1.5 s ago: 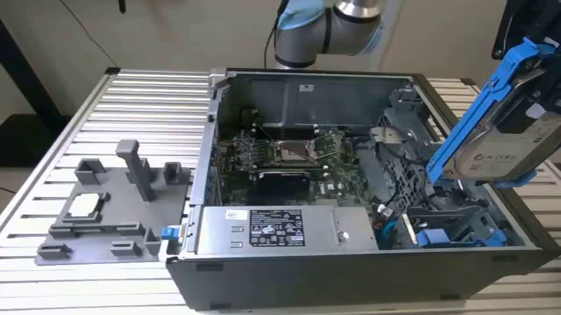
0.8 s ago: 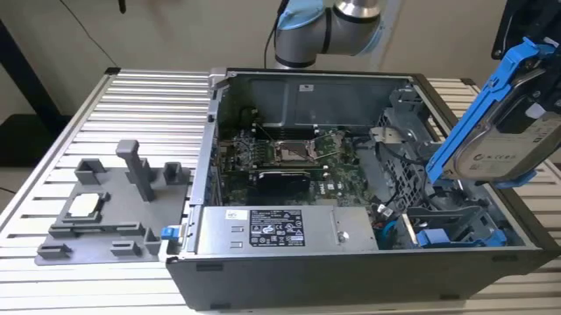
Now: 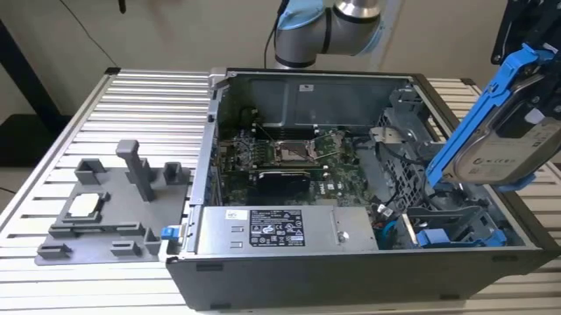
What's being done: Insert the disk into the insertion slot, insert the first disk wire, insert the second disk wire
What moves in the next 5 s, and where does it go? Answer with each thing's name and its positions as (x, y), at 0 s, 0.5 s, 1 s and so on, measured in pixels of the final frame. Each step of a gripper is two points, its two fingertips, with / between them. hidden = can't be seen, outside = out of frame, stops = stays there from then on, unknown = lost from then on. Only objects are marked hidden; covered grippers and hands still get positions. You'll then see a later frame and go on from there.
hard disk in blue caddy: (513, 127) (508, 134) (503, 142) (498, 149) (494, 157) (490, 163) (486, 169) (482, 175) (479, 180) (475, 185) (472, 190)
gripper: (490, 121)/(505, 137) (486, 129)/(500, 145) (481, 136)/(495, 152) (477, 142)/(490, 159) (473, 149)/(486, 165) (470, 154)/(482, 171) (467, 160)/(479, 176) (464, 166)/(475, 182) (461, 171)/(472, 187) (458, 176)/(469, 192) (455, 181)/(465, 197)

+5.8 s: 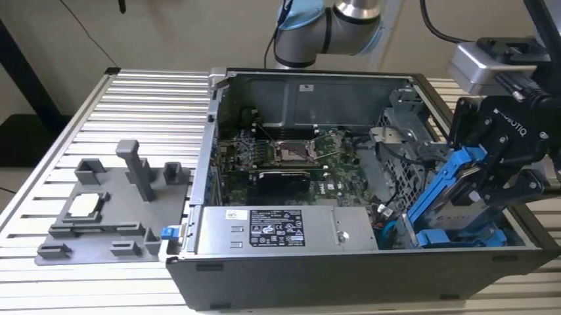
hard disk in blue caddy: (466, 197) (463, 200) (461, 202) (444, 222) (433, 234) (432, 236) stops
gripper: (450, 188)/(459, 204) (446, 192)/(456, 208) (446, 193)/(455, 209) (446, 193)/(455, 209) (443, 188)/(459, 214) (444, 188)/(459, 213) (447, 183)/(463, 209) (452, 182)/(468, 208) (464, 182)/(482, 207) (469, 181)/(488, 206) (474, 178)/(493, 203)

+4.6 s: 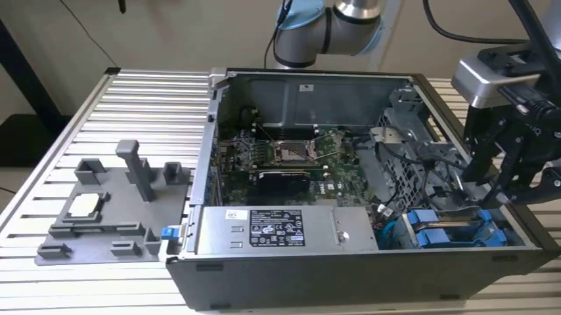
gripper: (470, 180)/(489, 205) (474, 177)/(493, 202) (476, 173)/(495, 197) (476, 170)/(494, 193) (476, 168)/(494, 190) stops

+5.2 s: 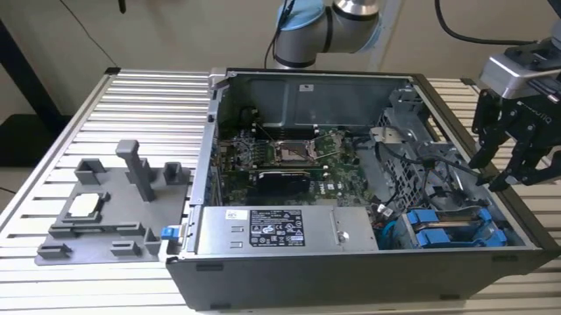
gripper: (476, 167)/(495, 188) (477, 167)/(495, 188) (481, 173)/(490, 183) (483, 176)/(488, 181) (483, 176)/(488, 181) (483, 176)/(487, 182) (479, 179)/(483, 184) (475, 182)/(479, 187) (470, 185)/(475, 190) (471, 189)/(476, 195) (475, 195)/(479, 201)

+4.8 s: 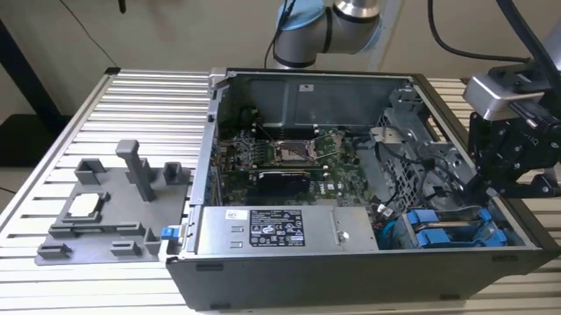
gripper: (474, 194)/(478, 199) (474, 196)/(478, 202) (471, 198)/(476, 204) (469, 200)/(474, 206) (468, 202)/(472, 208) (468, 204)/(472, 209) (467, 205)/(471, 211) (466, 206)/(470, 212) stops

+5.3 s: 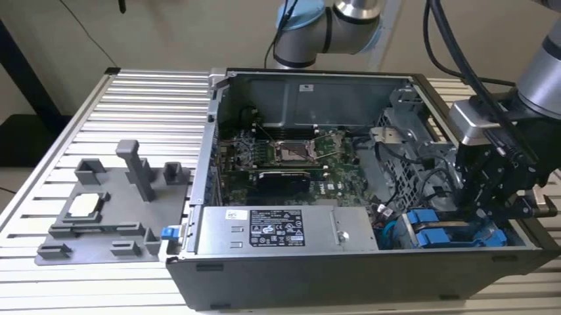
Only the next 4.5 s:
gripper: (462, 207)/(469, 217) (464, 200)/(474, 215) (473, 191)/(484, 206) (483, 180)/(494, 195) (487, 175)/(499, 190) (483, 170)/(494, 184) (474, 157)/(484, 171) (469, 153)/(479, 166) (455, 153)/(464, 167) (440, 154)/(449, 167)

